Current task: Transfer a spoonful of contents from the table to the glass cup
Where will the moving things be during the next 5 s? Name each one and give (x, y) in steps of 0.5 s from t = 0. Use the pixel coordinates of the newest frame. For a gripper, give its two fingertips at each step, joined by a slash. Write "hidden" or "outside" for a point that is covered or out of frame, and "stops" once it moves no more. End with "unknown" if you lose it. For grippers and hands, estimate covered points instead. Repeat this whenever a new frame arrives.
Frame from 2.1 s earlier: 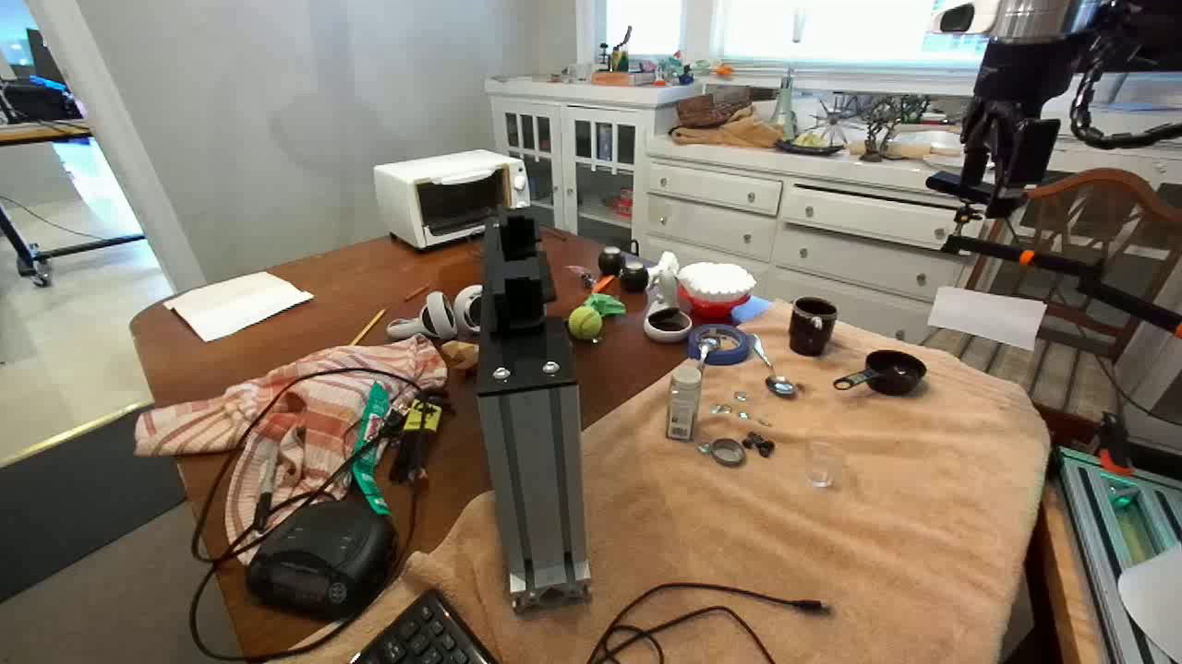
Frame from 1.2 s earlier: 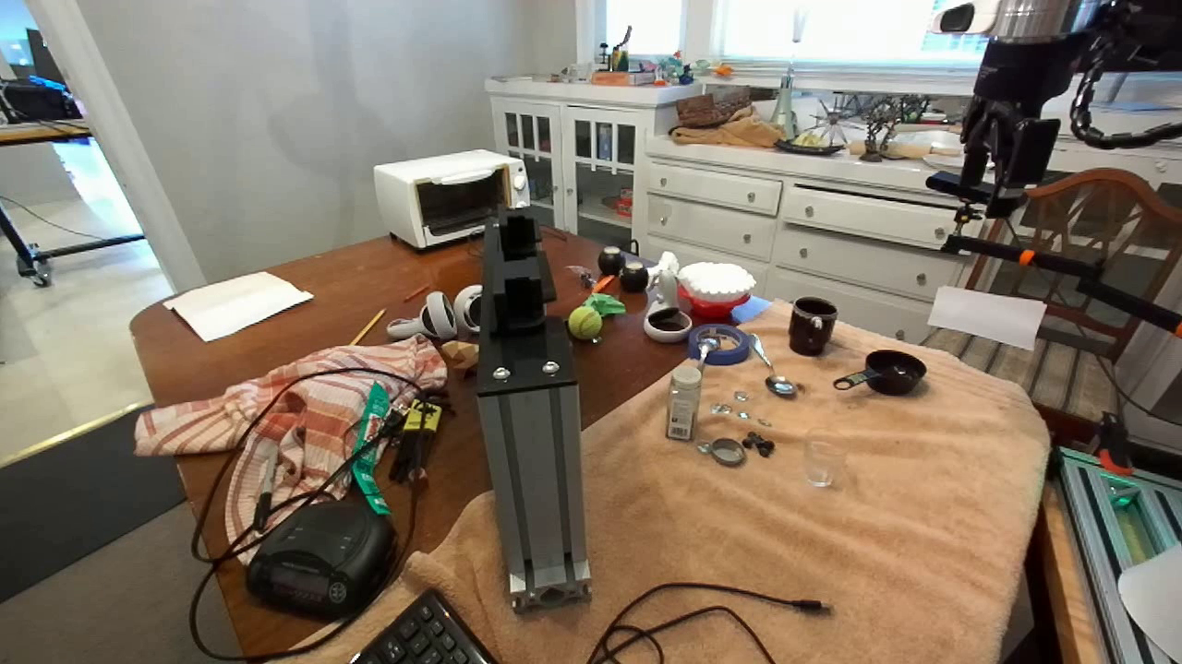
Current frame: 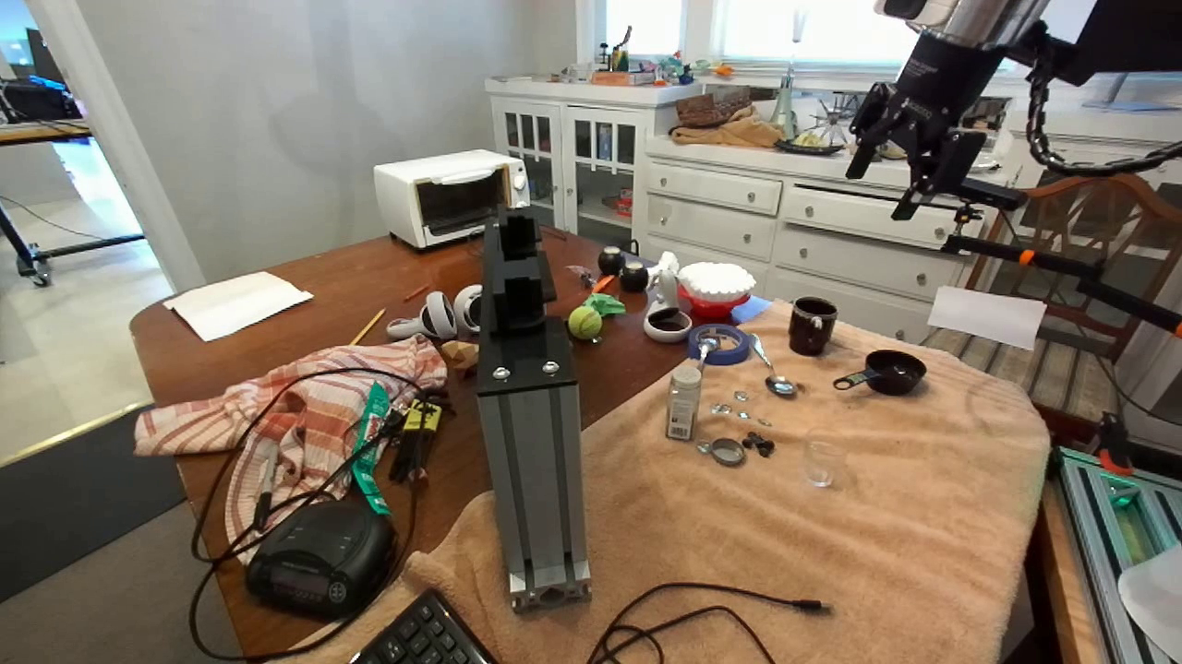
gripper: (854, 179)/(898, 218) (786, 214)/(837, 248) (767, 222)/(817, 253) (769, 245)/(823, 264) (744, 283)/(800, 288) (760, 315)/(816, 315) (759, 321)/(815, 321) (763, 349)/(817, 347) (754, 360)/(800, 358) (757, 364)/(777, 363) (764, 366)/(769, 366)

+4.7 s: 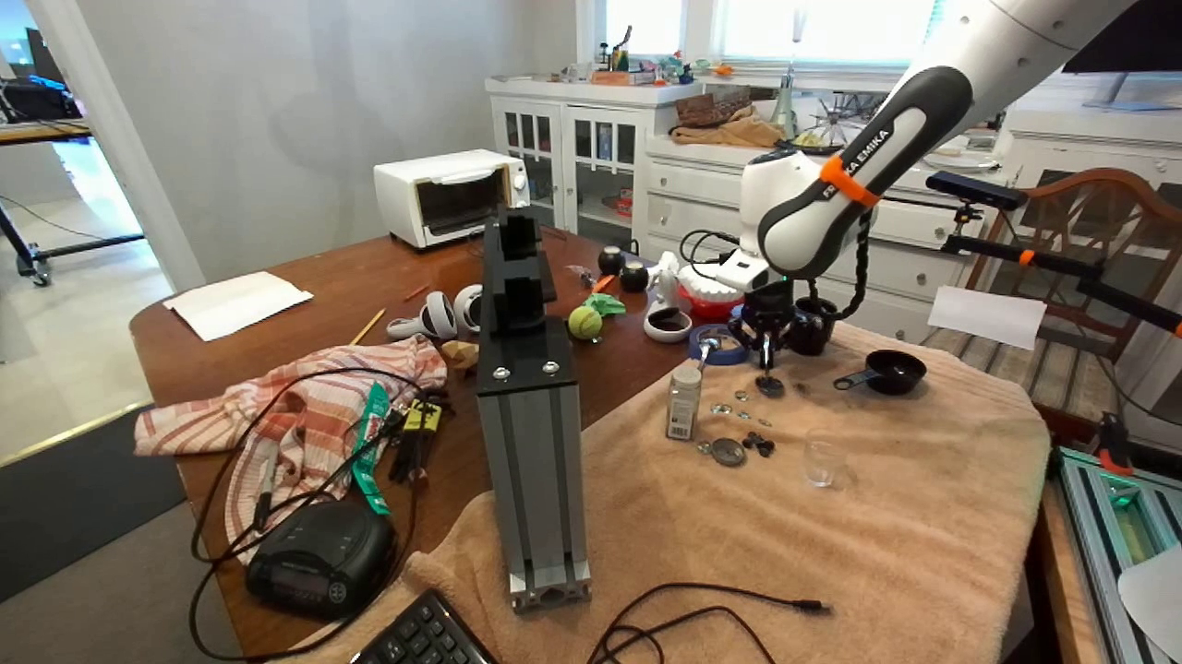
metal spoon: (768, 371) (768, 371) (770, 347) (773, 325) (768, 332) (755, 341) (748, 358) (749, 358) (739, 363) stops
gripper: (763, 366)/(769, 366) (764, 366)/(769, 366) (767, 345)/(771, 345) (780, 313)/(784, 314) (770, 323)/(775, 325) (759, 327)/(763, 328) (751, 340)/(755, 342) (752, 336)/(757, 337) (738, 345)/(742, 347) (730, 343)/(734, 344) (733, 332)/(738, 333)

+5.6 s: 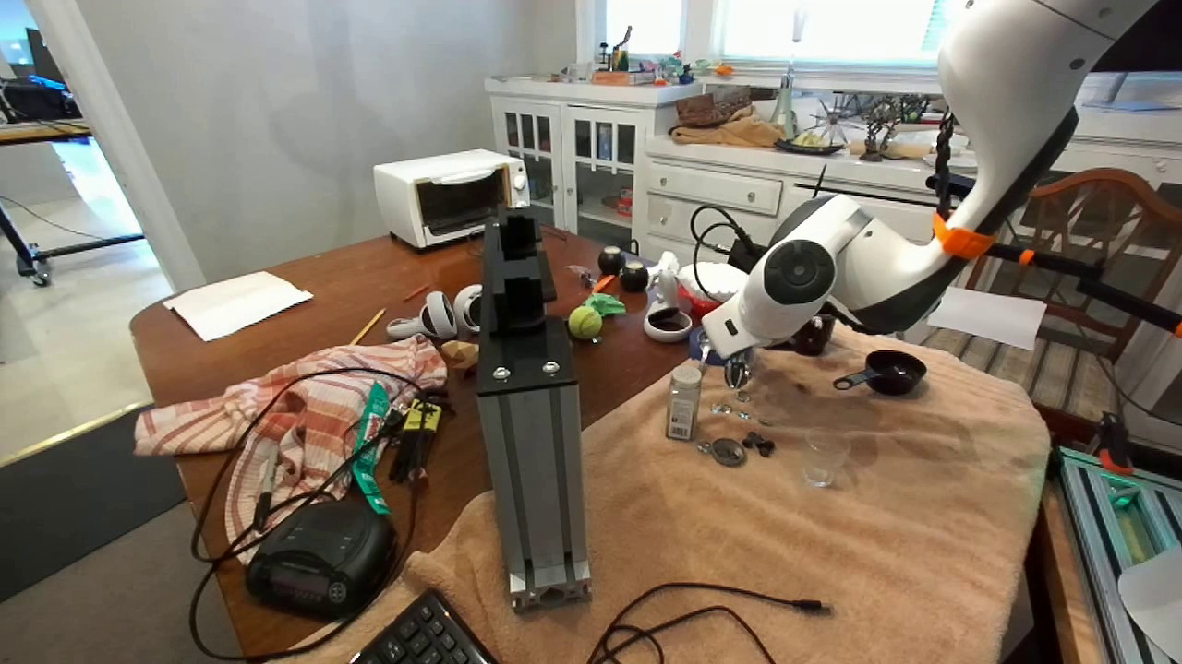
metal spoon: (739, 356) (746, 360) (750, 369) (768, 382) (786, 395) (790, 379) (806, 369) (826, 361) (846, 354) (834, 352) (835, 357)
small silver metal piece: (741, 395) (741, 395) (744, 397) (767, 406) (789, 416) (792, 399) (809, 388) (830, 379) (851, 371) (839, 369) (843, 377)
gripper: (742, 341)/(746, 342) (747, 345)/(751, 346) (748, 355)/(753, 356) (763, 369)/(768, 370) (784, 389)/(789, 389) (786, 379)/(791, 379) (794, 346)/(799, 346) (837, 356)/(843, 356) (832, 351)/(838, 351) (819, 339)/(825, 339) (819, 340)/(825, 340)

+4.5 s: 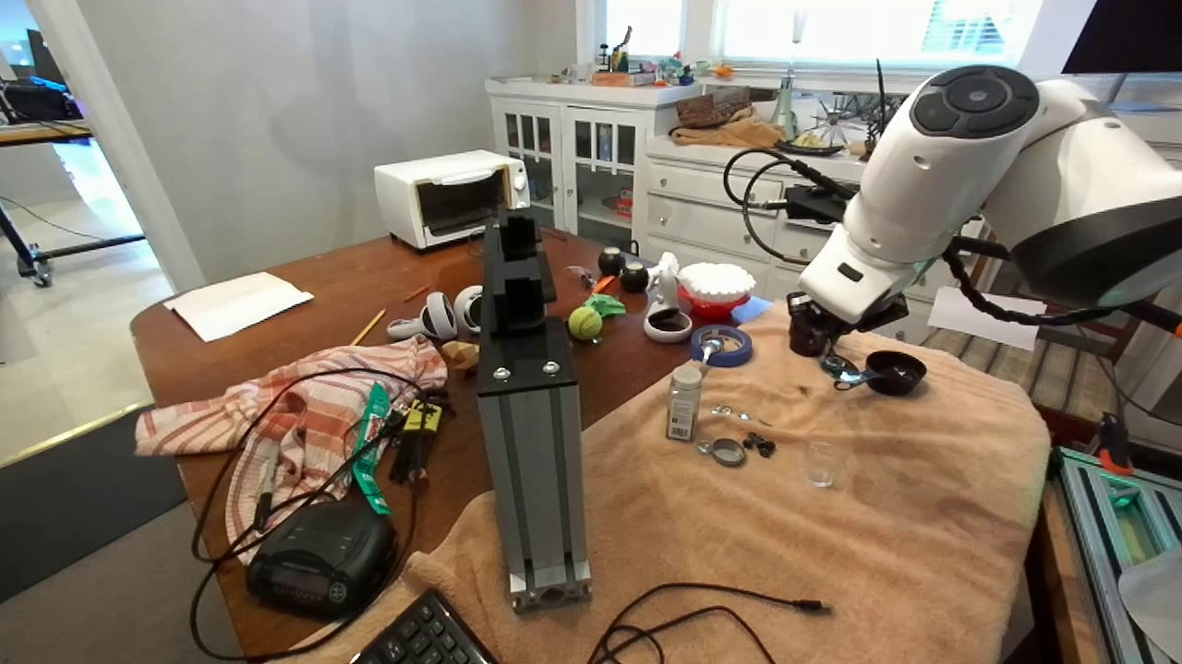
metal spoon: (833, 352) (835, 357) (836, 375) (836, 391) (831, 400) stops
small silver metal piece: (839, 369) (844, 378) (844, 399) (843, 419) (837, 430) (835, 426) hidden hidden hidden hidden hidden
gripper: (819, 338)/(825, 338) (819, 341)/(825, 341) (820, 359)/(826, 358) (816, 374)/(822, 373) (811, 378)/(817, 378) (808, 368)/(814, 368) (807, 358)/(813, 358) (808, 358)/(814, 358) (808, 356)/(814, 356) (806, 348)/(812, 347) (805, 344)/(811, 343)

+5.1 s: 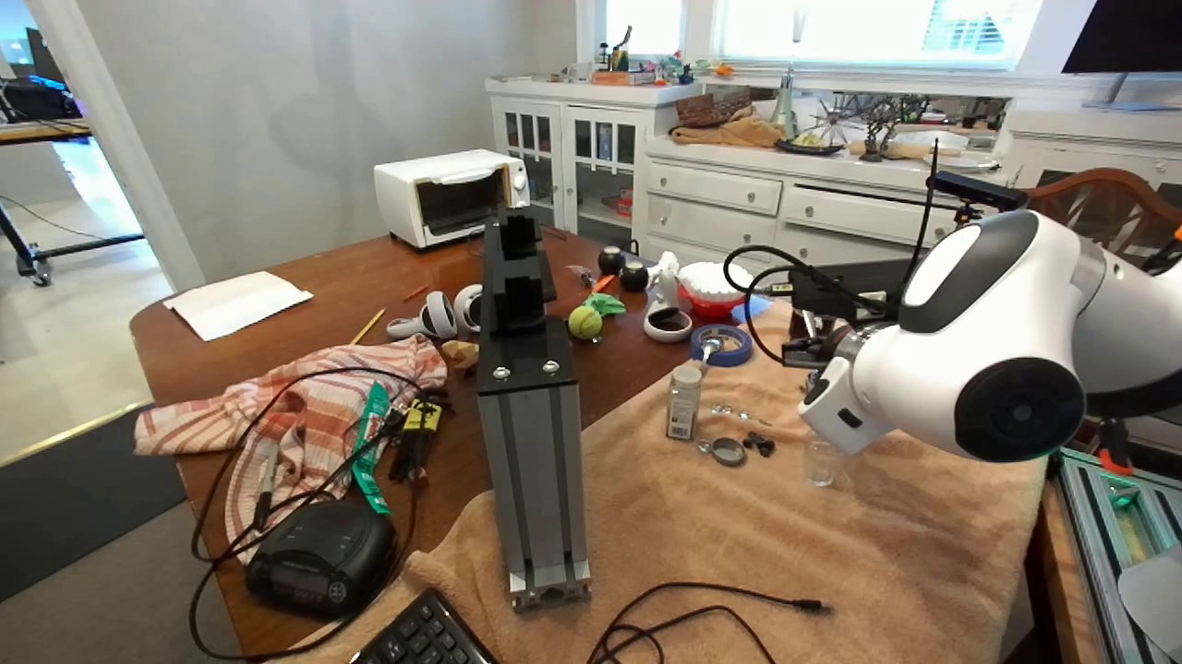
metal spoon: (827, 404) (826, 406) (826, 406) (829, 411) (832, 414) (834, 416) (828, 415) (812, 410) (807, 411) (799, 410) (781, 386)
gripper: (805, 344)/(811, 344) (803, 346)/(808, 346) (803, 339)/(809, 339) (809, 344)/(815, 344) (819, 348)/(825, 347) (823, 351)/(830, 350) (825, 352)/(832, 351) (798, 350)/(804, 349) (797, 352)/(803, 351) (776, 370)/(781, 369) (761, 364)/(766, 362)

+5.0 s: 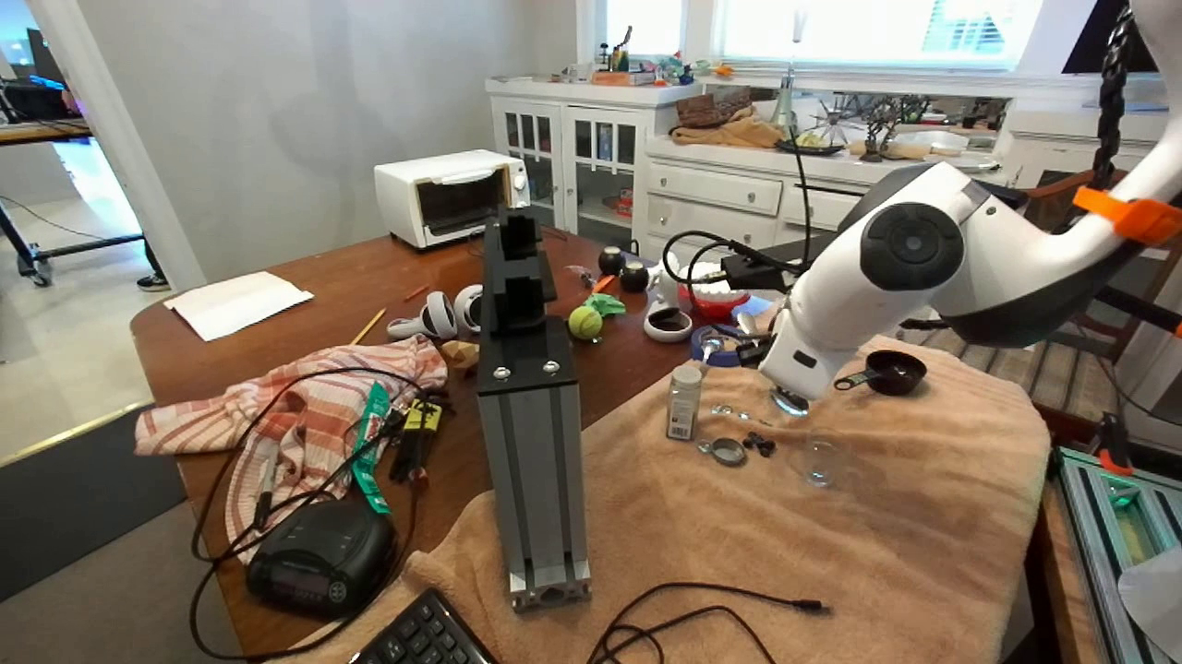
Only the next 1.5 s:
metal spoon: (781, 386) (788, 396) (779, 426) (776, 427)
gripper: (761, 364)/(766, 362) (768, 381)/(773, 379) (765, 409)/(774, 406) (739, 391)/(777, 378)

